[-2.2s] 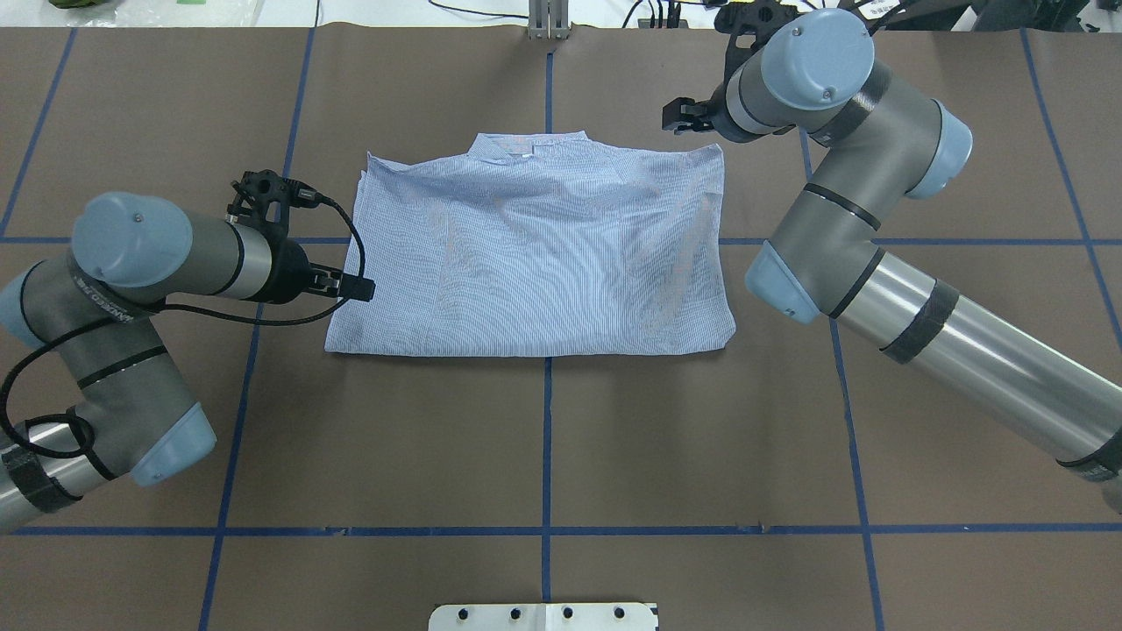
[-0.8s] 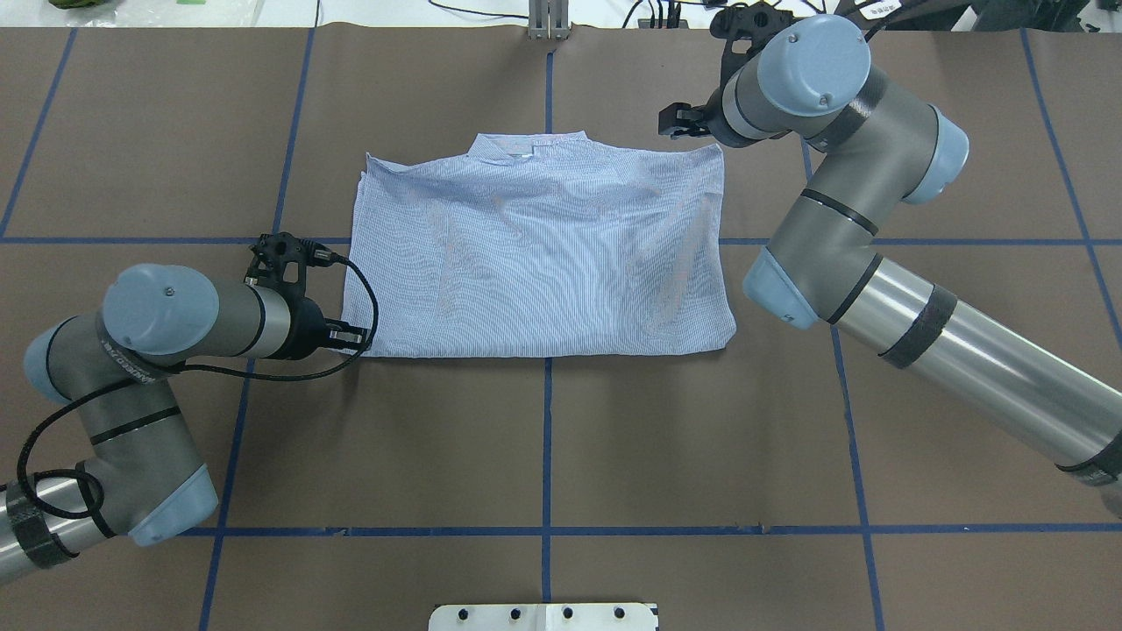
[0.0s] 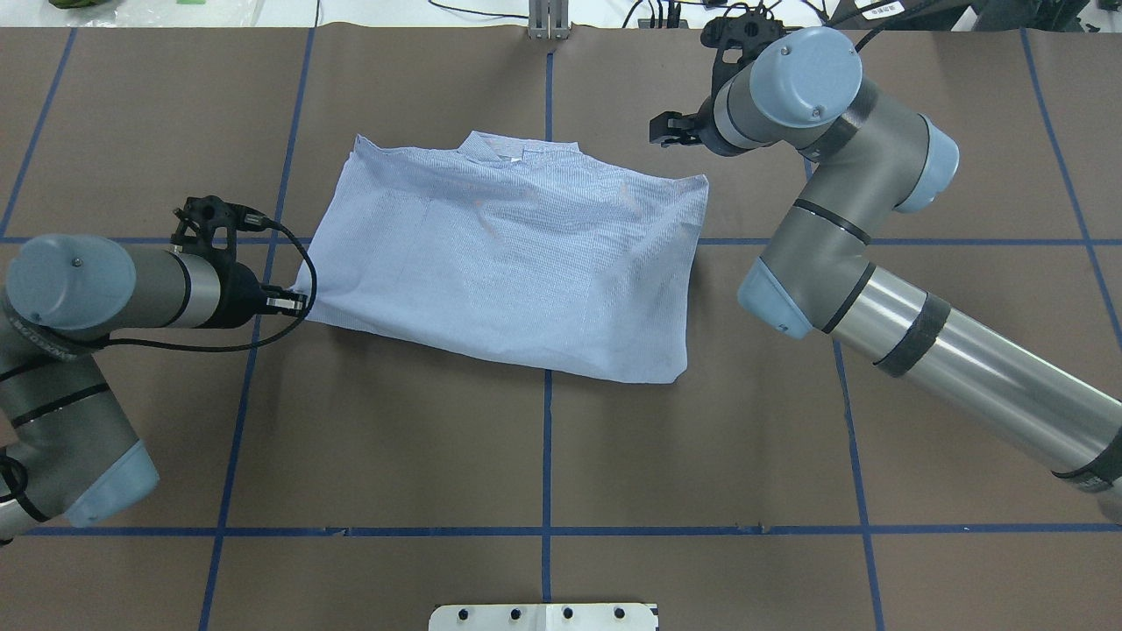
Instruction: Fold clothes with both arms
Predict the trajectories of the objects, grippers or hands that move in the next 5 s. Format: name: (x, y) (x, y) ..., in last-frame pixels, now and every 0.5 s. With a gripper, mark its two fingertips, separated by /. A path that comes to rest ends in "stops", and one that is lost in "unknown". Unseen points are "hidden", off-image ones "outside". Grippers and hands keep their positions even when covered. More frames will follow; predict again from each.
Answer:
light blue striped shirt: (510, 254) (494, 251) (490, 227) (487, 212) stops
robot's left gripper: (303, 297)/(304, 297) (292, 181)/(293, 181) (347, 94)/(348, 94) (332, 85)/(355, 90) (297, 96)/(353, 108) (299, 101)/(355, 113) (298, 102)/(354, 114) (298, 103)/(354, 115) (298, 103)/(355, 115) (299, 103)/(355, 115) (301, 112)/(357, 122)
robot's right gripper: (665, 141)/(728, 143) (656, 149)/(719, 150) (650, 158)/(714, 160) (621, 182)/(684, 189) (609, 235)/(669, 252) (618, 273)/(674, 294) (604, 290)/(658, 311) (604, 291)/(644, 308) (608, 289)/(628, 297) (617, 279)/(624, 282) (616, 274)/(617, 274)

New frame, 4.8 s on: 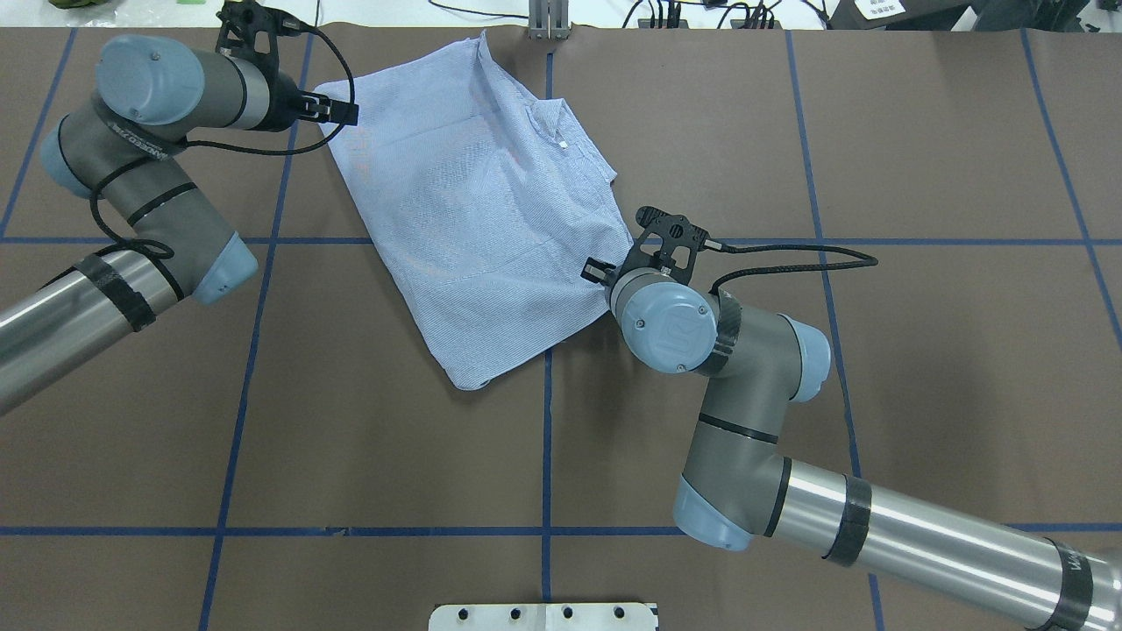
light blue striped shirt: (482, 209) (476, 209) (472, 209) (472, 209) (472, 209) (472, 209) (472, 209) (490, 239) (514, 291) (528, 334) (519, 310)
robot's left gripper: (301, 104)/(357, 116) (304, 162)/(359, 168) (343, 295)/(396, 290) (378, 374)/(431, 360) (415, 379)/(465, 365) (433, 380)/(472, 368) (458, 374)/(461, 373) (470, 372)/(470, 372) (451, 392)/(452, 392) (435, 413)/(436, 413) (440, 325)/(441, 324)
robot's right gripper: (619, 276)/(620, 276) (607, 276)/(608, 276) (598, 278)/(599, 278) (597, 277)/(598, 277) (599, 278)/(600, 278) (601, 278)/(602, 279) (603, 279)/(604, 279) (614, 302)/(616, 302) (631, 386)/(632, 387) (646, 397)/(647, 398) (619, 317)/(620, 317)

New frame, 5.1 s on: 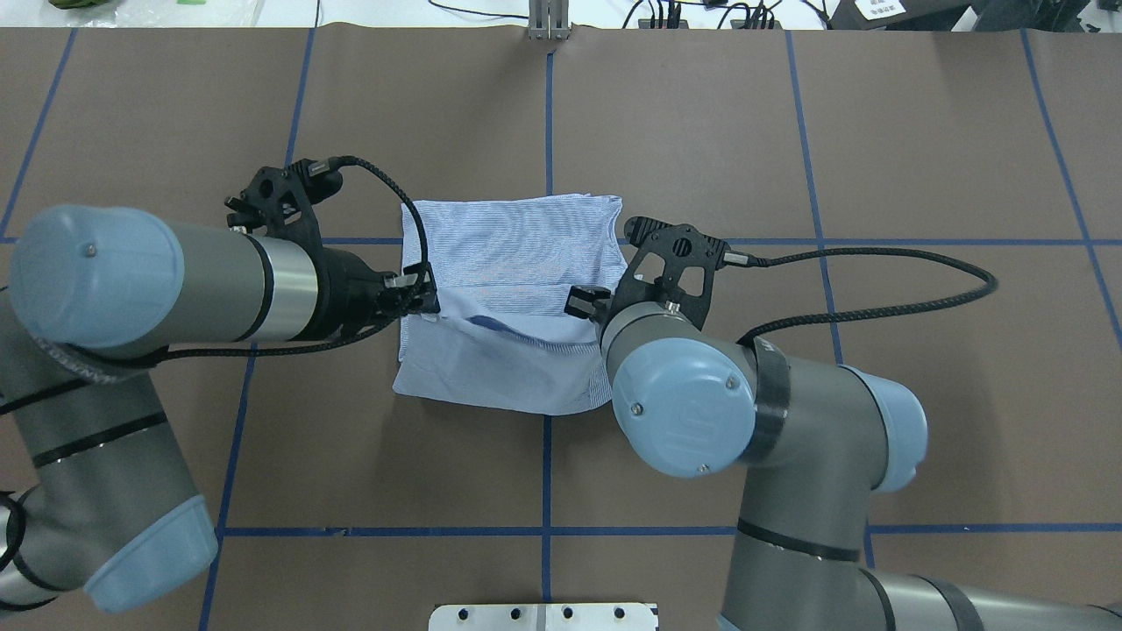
light blue striped shirt: (517, 305) (518, 290) (519, 275) (519, 267) stops
robot's left gripper: (434, 304)/(435, 304) (428, 221)/(429, 221) (429, 195)/(430, 194) (430, 190)/(431, 190) (403, 188)/(445, 187) (333, 165)/(391, 175) (322, 163)/(380, 174) (316, 165)/(374, 176) (310, 168)/(368, 179) (244, 197)/(311, 211) (21, 133)/(103, 172)
robot's right gripper: (618, 300)/(619, 300) (594, 244)/(595, 245) (585, 218)/(587, 218) (565, 197)/(568, 198) (524, 169)/(570, 178) (509, 223)/(572, 223) (533, 231)/(586, 217) (561, 169)/(612, 157) (563, 141)/(621, 134) (658, 126)/(727, 116) (928, 127)/(1003, 99)

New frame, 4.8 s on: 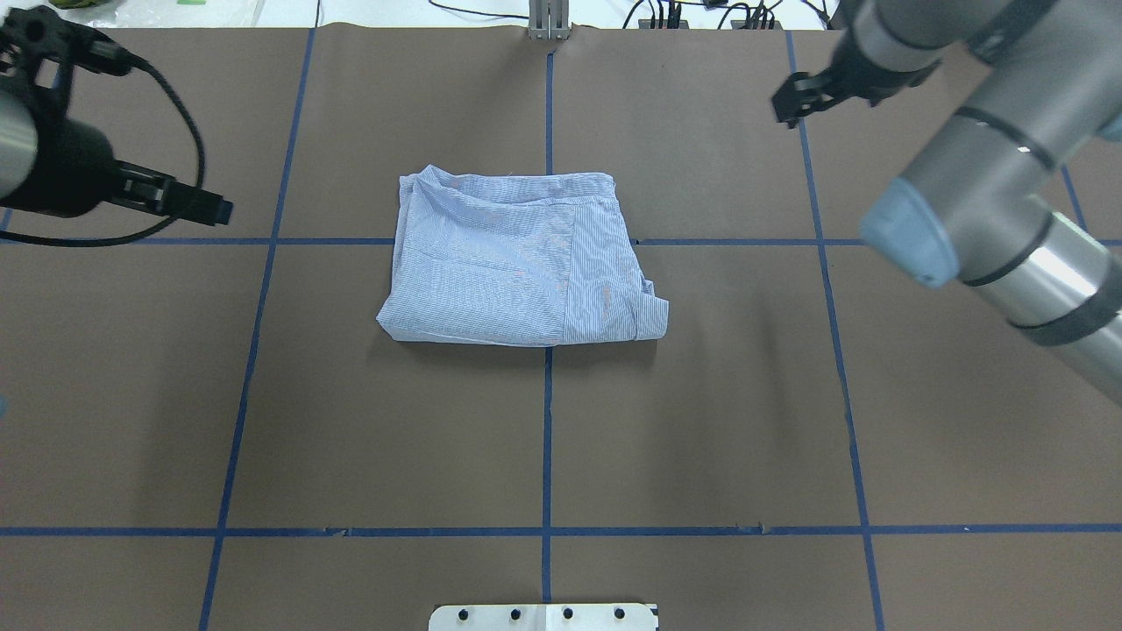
robot's left gripper: (123, 175)/(200, 203) outside outside outside outside outside outside outside outside outside outside
robot's right gripper: (824, 122)/(900, 99) outside outside outside outside outside outside outside outside stops

